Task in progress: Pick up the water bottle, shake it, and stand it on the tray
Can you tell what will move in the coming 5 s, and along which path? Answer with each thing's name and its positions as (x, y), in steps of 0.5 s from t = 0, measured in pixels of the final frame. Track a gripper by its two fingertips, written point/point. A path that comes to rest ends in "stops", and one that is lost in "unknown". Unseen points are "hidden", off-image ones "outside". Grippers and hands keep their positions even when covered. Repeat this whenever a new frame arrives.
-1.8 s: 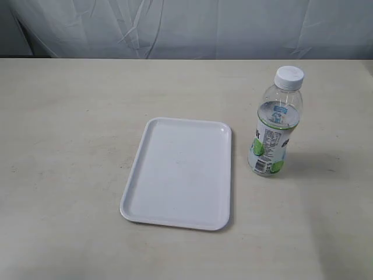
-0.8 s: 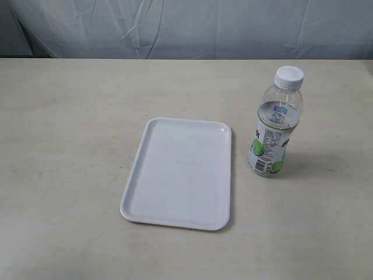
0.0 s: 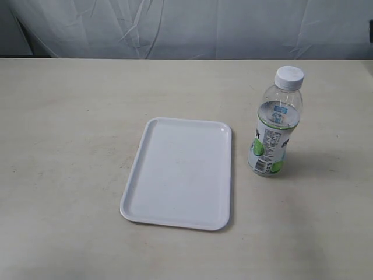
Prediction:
robot's right gripper: outside outside (341, 107)/(346, 106) (300, 164)/(360, 158) (276, 160)/(333, 153) (250, 168)/(303, 159) (253, 152)/(306, 159) (254, 142)/(307, 152) (244, 134)/(297, 135) (243, 146)/(296, 136) (251, 145)/(288, 139)

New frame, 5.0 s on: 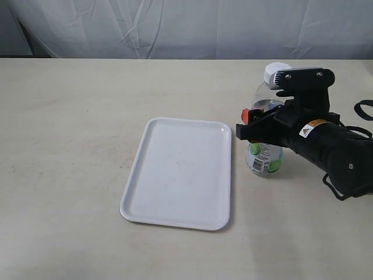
clear water bottle with white cap: (270, 122) (272, 90) (274, 70) (282, 54) (274, 57) (206, 78) (175, 65) (225, 23) (232, 61) (238, 117) (244, 102)
robot's right gripper: (251, 145)/(288, 139) (244, 110)/(285, 105) (198, 95)/(240, 84) (202, 95)/(244, 76) (160, 89)/(203, 70) (265, 92)/(315, 76) (186, 84)/(230, 66) (200, 143)/(240, 124) outside (212, 100)/(259, 82) (207, 116)/(252, 99)

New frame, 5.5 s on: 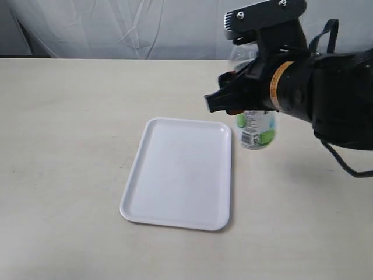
clear water bottle with white cap: (251, 86) (202, 118) (191, 126) (188, 129) (182, 132) (179, 135) stops
robot's right gripper: (221, 116)/(264, 98) (175, 147)/(209, 127) (171, 158)/(204, 138) (169, 159)/(203, 143) (163, 162)/(198, 148) (150, 172)/(196, 155) (175, 214)/(219, 192) (190, 233)/(190, 232) (232, 173)/(233, 172) outside outside

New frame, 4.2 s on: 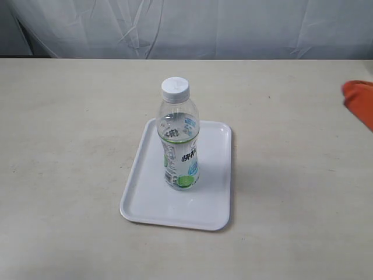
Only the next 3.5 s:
robot's right gripper: (363, 118)/(363, 117) outside outside outside outside outside outside outside

